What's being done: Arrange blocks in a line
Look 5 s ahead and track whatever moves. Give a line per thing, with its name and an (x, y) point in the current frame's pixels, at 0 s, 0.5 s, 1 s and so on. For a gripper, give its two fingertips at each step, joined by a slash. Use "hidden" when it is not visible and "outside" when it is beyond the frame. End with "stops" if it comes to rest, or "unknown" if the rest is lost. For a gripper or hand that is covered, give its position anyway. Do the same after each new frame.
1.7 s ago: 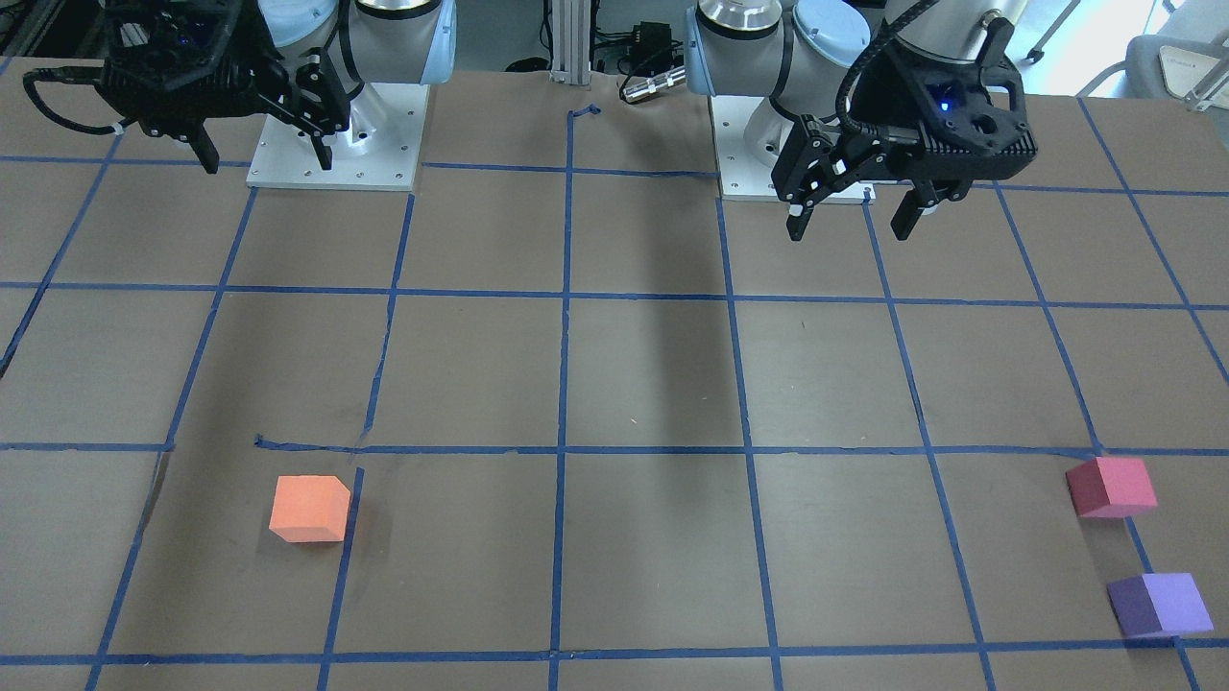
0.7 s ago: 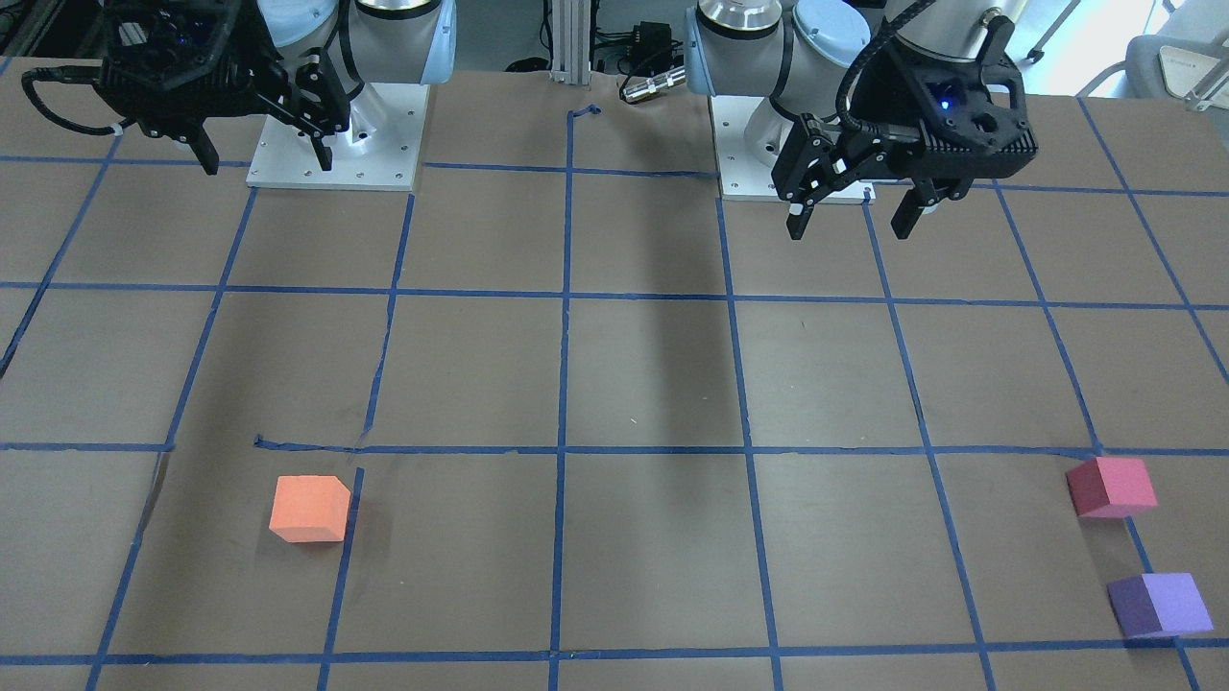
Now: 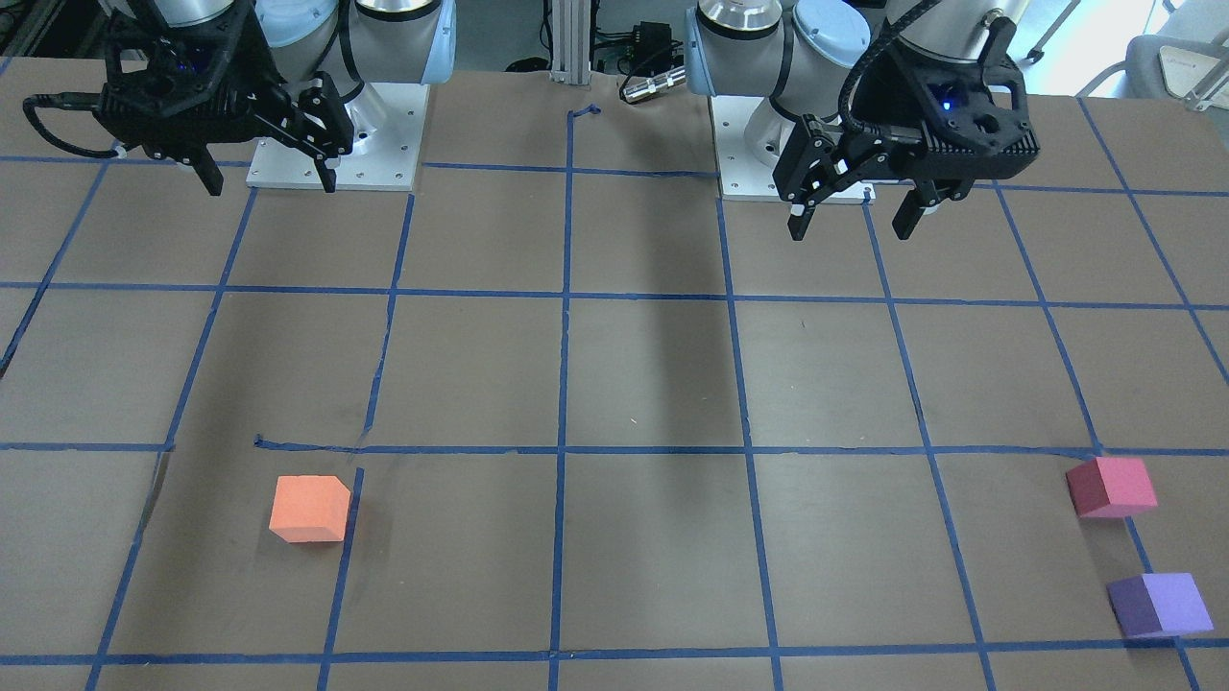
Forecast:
orange block: (309, 509) (309, 509) (309, 509) (309, 509) (309, 509) (309, 509) (309, 509) (309, 509) (310, 511) (312, 515) (377, 517)
robot's right gripper: (329, 188)/(225, 190) (330, 199)/(226, 202) (334, 258)/(233, 261) (336, 364)/(237, 370) (337, 468)/(241, 475) (317, 506)/(230, 507) (346, 517)/(268, 511) (351, 514)/(276, 508) (349, 508)/(274, 501) (354, 499)/(291, 493) (366, 525)/(314, 521)

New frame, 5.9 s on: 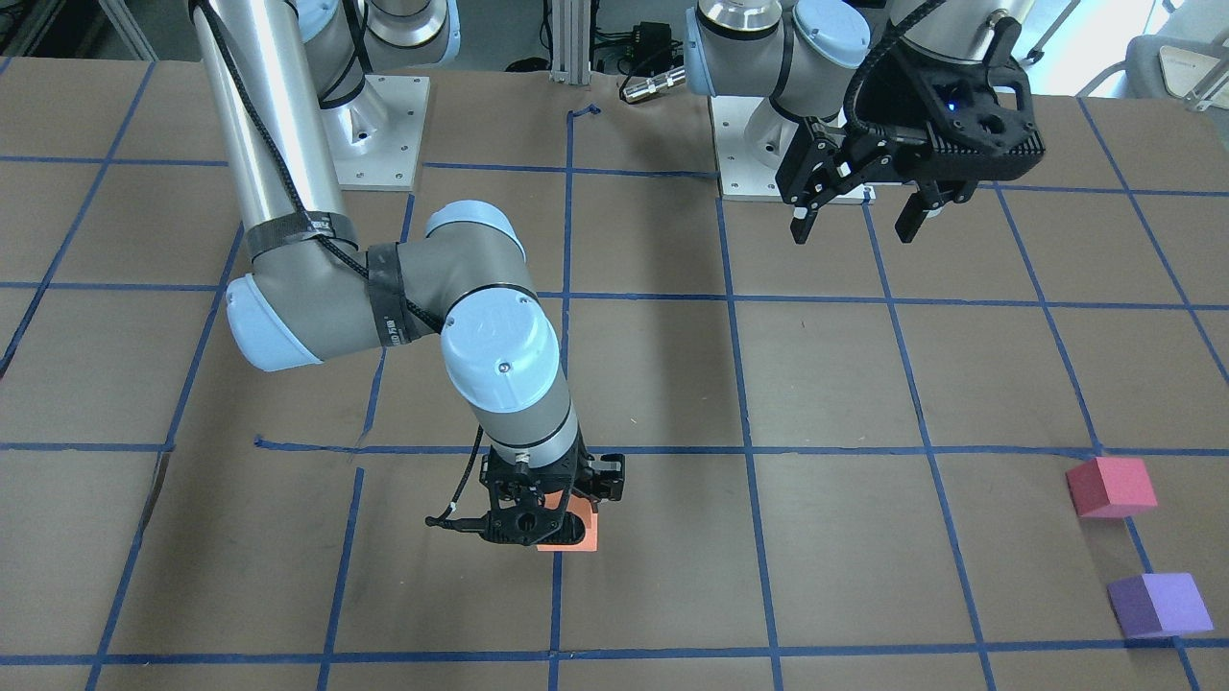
orange block: (568, 520) (577, 518) (586, 515) stops
robot's left gripper: (896, 237)/(801, 238) (896, 237)/(801, 238) (896, 237)/(801, 238) (896, 236)/(802, 238) (892, 263)/(798, 265) (864, 384)/(774, 389) (737, 481)/(655, 494) (649, 504)/(574, 527) (632, 507)/(561, 532) (629, 508)/(560, 531) (617, 514)/(572, 527)
robot's right gripper: (594, 501)/(544, 500) (617, 491)/(570, 491) (622, 491)/(562, 490) (626, 481)/(550, 481) (521, 419)/(429, 426) (404, 298)/(299, 308) (363, 277)/(257, 287) (350, 248)/(248, 256) (342, 248)/(239, 253) (335, 215)/(231, 218) (332, 209)/(227, 211)

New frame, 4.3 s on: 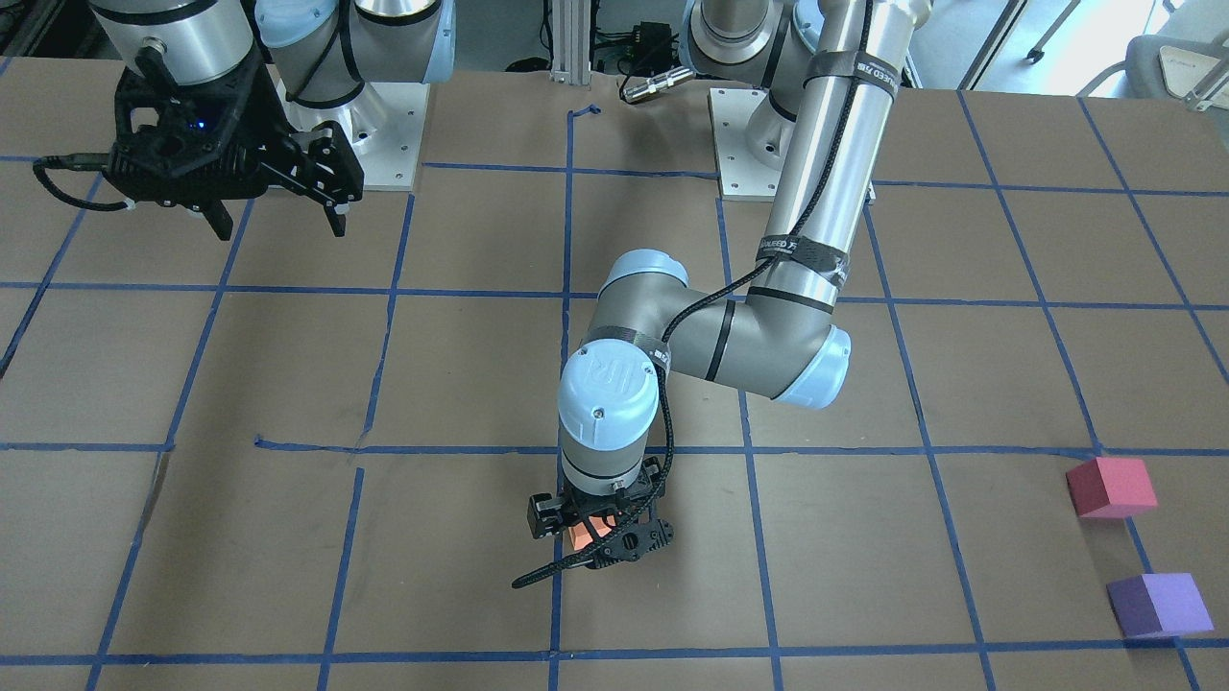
orange block: (595, 513) (595, 514) (603, 517) (721, 525) (839, 532) (945, 534) (1044, 531) (1135, 529) (1155, 536) (1175, 542) (1177, 543)
robot's left gripper: (630, 508)/(561, 532) (626, 509)/(563, 529) (617, 515)/(574, 528) (688, 536)/(642, 545) (846, 545)/(800, 548) (970, 539)/(924, 539) (1083, 518)/(1041, 526) (1154, 533)/(1109, 537) (1199, 544)/(1153, 546) (1193, 551)/(1148, 553) (1175, 554)/(1132, 555)
robot's right gripper: (338, 230)/(235, 233) (334, 210)/(228, 212) (331, 209)/(225, 210) (329, 209)/(223, 210) (328, 210)/(222, 211) (325, 210)/(219, 211) (324, 211)/(217, 212) (324, 211)/(216, 212) (323, 212)/(215, 213) (313, 213)/(204, 212) (309, 213)/(199, 210)

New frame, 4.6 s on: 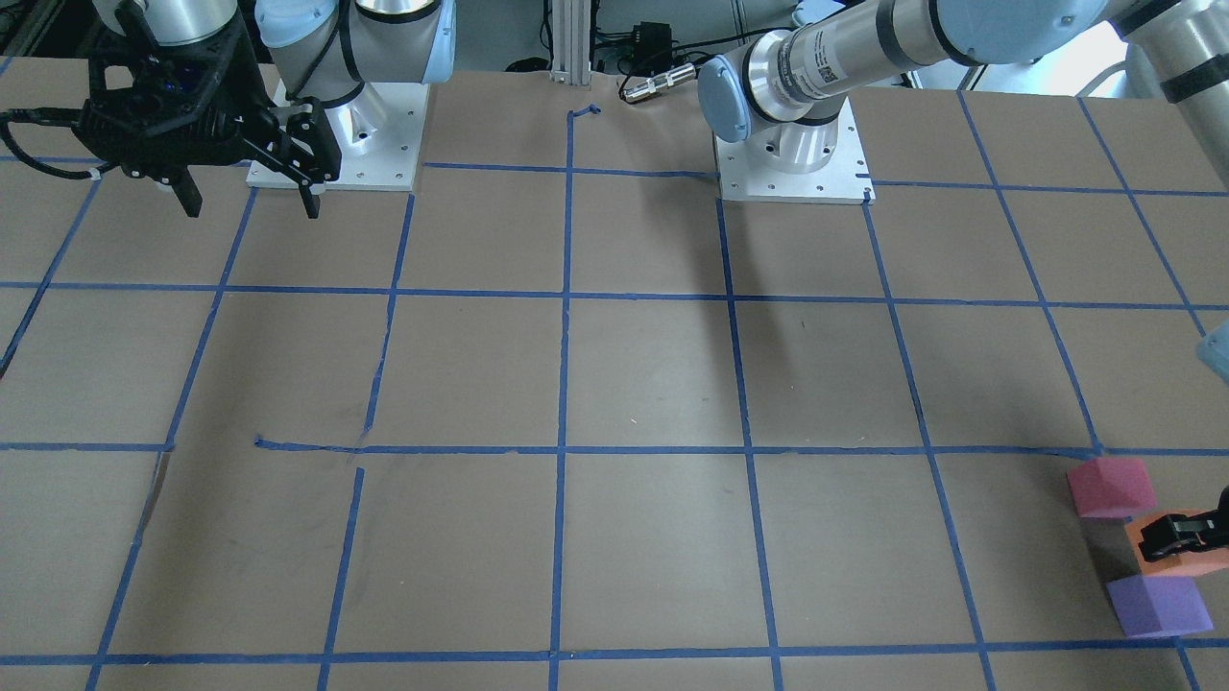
orange block: (1177, 543) (1176, 542) (1176, 542) (1172, 541) (1160, 542) (1147, 543) (1137, 544) stops
robot's left gripper: (1192, 551)/(1147, 553) (1173, 554)/(1130, 555) (1175, 553)/(1132, 554) (1187, 548)/(1143, 549) (1155, 539)/(1114, 540) (1149, 547)/(1107, 548) (1149, 553)/(1107, 554) stops
robot's right gripper: (312, 213)/(203, 211) (309, 213)/(199, 210) (310, 212)/(201, 210) (314, 211)/(206, 209) (316, 211)/(209, 210) (322, 213)/(216, 213) (329, 215)/(225, 216) stops

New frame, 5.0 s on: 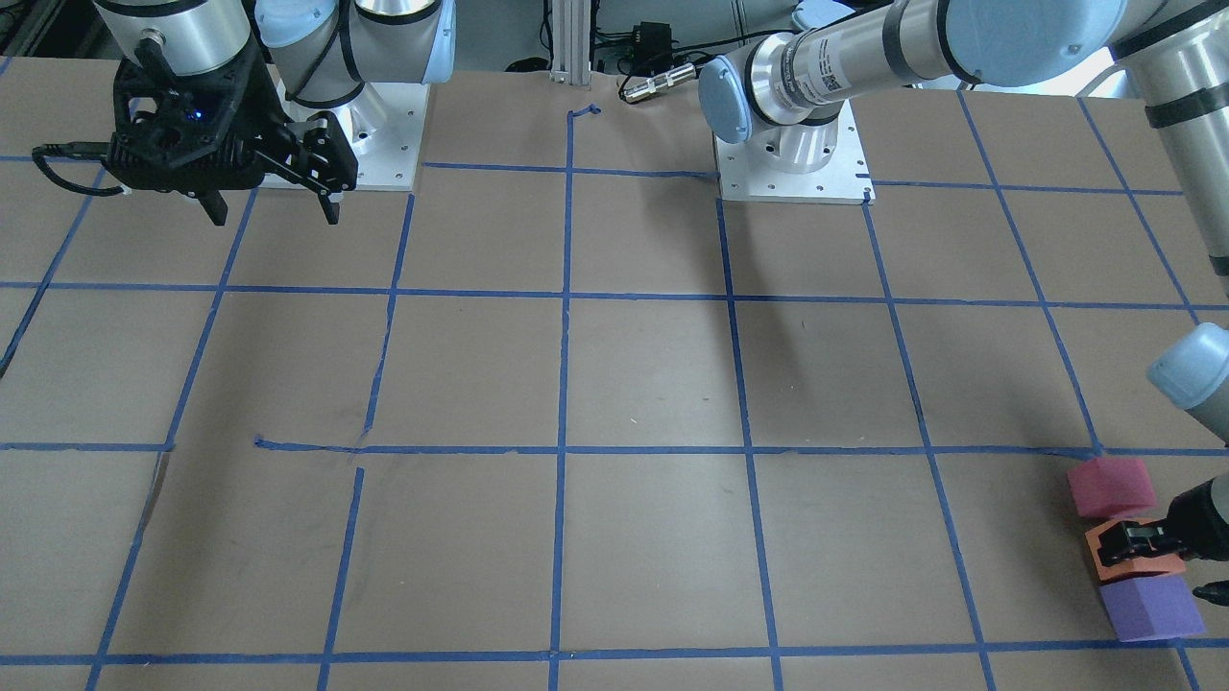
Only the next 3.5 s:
robot's left gripper: (1147, 559)/(1104, 559) (1169, 555)/(1100, 555) (1204, 506)/(1129, 504) outside/(1173, 347) outside/(1141, 257) (1068, 263)/(973, 266) (877, 267)/(786, 281) (847, 287)/(755, 297)

